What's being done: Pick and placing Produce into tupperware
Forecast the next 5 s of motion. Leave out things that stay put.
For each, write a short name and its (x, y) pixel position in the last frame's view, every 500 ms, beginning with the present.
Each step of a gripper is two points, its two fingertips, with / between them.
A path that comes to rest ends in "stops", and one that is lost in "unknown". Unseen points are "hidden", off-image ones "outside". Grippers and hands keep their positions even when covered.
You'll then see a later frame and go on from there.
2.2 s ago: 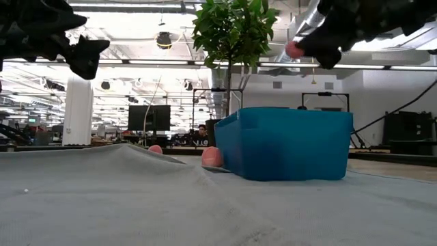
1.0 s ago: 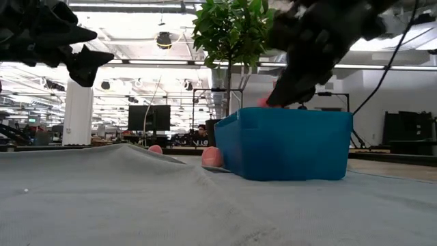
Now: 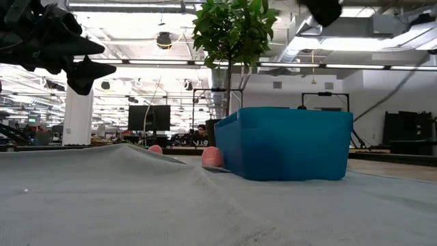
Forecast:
red strawberry: hidden hidden hidden hidden hidden hidden hidden hidden (141, 148) (151, 114) (147, 19)
robot's left gripper: (115, 68)/(104, 51) (117, 60)/(105, 43) (118, 65)/(109, 47) (118, 107)/(120, 93) (125, 122)/(132, 107) (140, 143)/(151, 135) (132, 150)/(143, 148) (135, 150)/(142, 148) (146, 145)/(146, 145) (171, 110)/(171, 110) outside
robot's right gripper: outside/(297, 7) outside (373, 24)/(349, 42) (376, 56)/(349, 70) (374, 58)/(349, 72) (382, 59)/(354, 74) (396, 54)/(362, 70) (395, 54)/(362, 71) (396, 57)/(362, 73) (395, 57)/(362, 73) (396, 61)/(363, 77)

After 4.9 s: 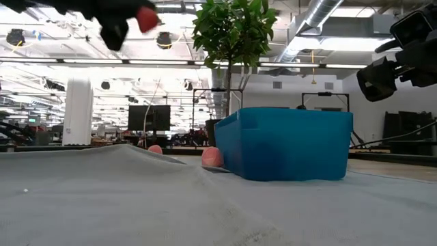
red strawberry: (147, 19) hidden hidden (110, 39) (113, 38) (123, 48) (158, 51) (197, 69) (236, 93) (253, 101) hidden
robot's left gripper: (154, 7)/(154, 7) outside outside (107, 14)/(107, 14) (111, 38)/(111, 38) (127, 37)/(127, 37) (164, 38)/(164, 38) (209, 48)/(209, 48) (248, 80)/(248, 80) (260, 92)/(261, 90) (278, 44)/(281, 25)
robot's right gripper: (396, 58)/(363, 75) (396, 57)/(363, 74) (395, 52)/(362, 69) (395, 53)/(362, 70) (395, 53)/(361, 70) (394, 54)/(361, 69) (394, 54)/(361, 70) (394, 56)/(361, 72) (395, 58)/(362, 74) (395, 58)/(362, 74) (392, 38)/(359, 58)

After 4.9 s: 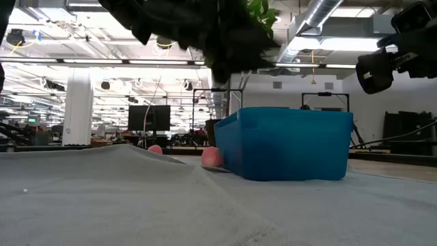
robot's left gripper: (276, 61)/(279, 45) outside outside (120, 10)/outside (133, 47)/(122, 32) (133, 52)/(122, 37) (113, 22)/(92, 4) (107, 26)/(86, 10) (106, 29)/(85, 14) stops
robot's right gripper: (393, 45)/(360, 63) (392, 21)/(359, 45) (359, 23)/(340, 43) (355, 13)/(335, 33) (325, 8)/(307, 29) (261, 23)/(249, 40) (231, 46)/(223, 60) (220, 87)/(213, 94) (205, 98)/(196, 105) (205, 116)/(197, 119) (199, 113)/(193, 118)

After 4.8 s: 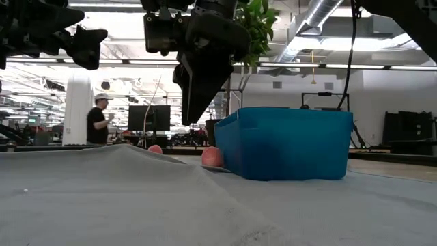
pink fruit: (212, 158) (212, 158) (216, 158) (226, 158) (235, 158) (239, 155) (218, 140) (160, 69) hidden hidden hidden
pink fruit: (155, 152) (155, 152) (156, 152) (159, 152) (163, 152) (165, 152) stops
blue plastic tub: (284, 143) (284, 143) (288, 143) (297, 144) (307, 144) (315, 144) stops
robot's left gripper: (106, 32)/(84, 16) (105, 31)/(83, 15) (105, 31)/(83, 15) (105, 31)/(83, 15) (105, 31)/(83, 15) (105, 31)/(83, 15) (105, 31)/(83, 15) (101, 30)/(77, 14) (95, 23)/(68, 6) (92, 24)/(64, 7) (88, 24)/(59, 6)
robot's right gripper: (204, 115)/(197, 119) (206, 136)/(199, 138) (220, 140)/(213, 143) (225, 140)/(218, 143) (237, 154)/(229, 156) (247, 154)/(244, 155) (222, 137)/(220, 138) (170, 65)/(169, 69) outside outside outside

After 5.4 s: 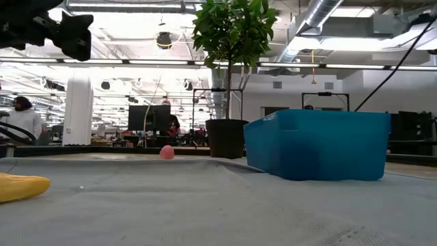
pink fruit: hidden hidden (285, 25) (302, 74) hidden hidden hidden hidden hidden hidden hidden
robot's left gripper: (91, 16)/outside (89, 20)/(60, 1) (99, 19)/(77, 3) (111, 53)/(101, 41) (110, 61)/(100, 49) (111, 66)/(104, 53) (114, 64)/(111, 51) (117, 41)/(112, 27) (125, 66)/(123, 54) (139, 79)/(142, 69) (167, 103)/(173, 98)
robot's right gripper: outside outside outside (302, 64)/(299, 67) (296, 117)/(293, 119) (273, 87)/(266, 96) (308, 8)/(293, 25) outside outside (380, 12)/(357, 32) (390, 9)/(363, 33)

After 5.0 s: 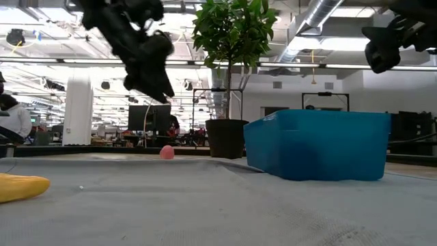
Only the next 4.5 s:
pink fruit: (167, 152) (167, 152) (167, 152) (167, 152) (170, 152) (185, 96) (168, 25) (137, 0) hidden (103, 1)
robot's left gripper: (167, 103)/(173, 98) (165, 134)/(171, 130) (167, 148)/(174, 145) (164, 153)/(171, 151) (169, 158)/(171, 157) (191, 108)/(193, 105) (173, 13)/(171, 5) (135, 2)/outside outside (123, 20)/(116, 10)
robot's right gripper: (390, 9)/(363, 33) outside/(386, 23) outside/(387, 23) outside/(387, 23) outside/(387, 25) outside/(387, 27) outside/(387, 27) outside/(387, 26) (417, 1)/(381, 29) (417, 1)/(381, 29)

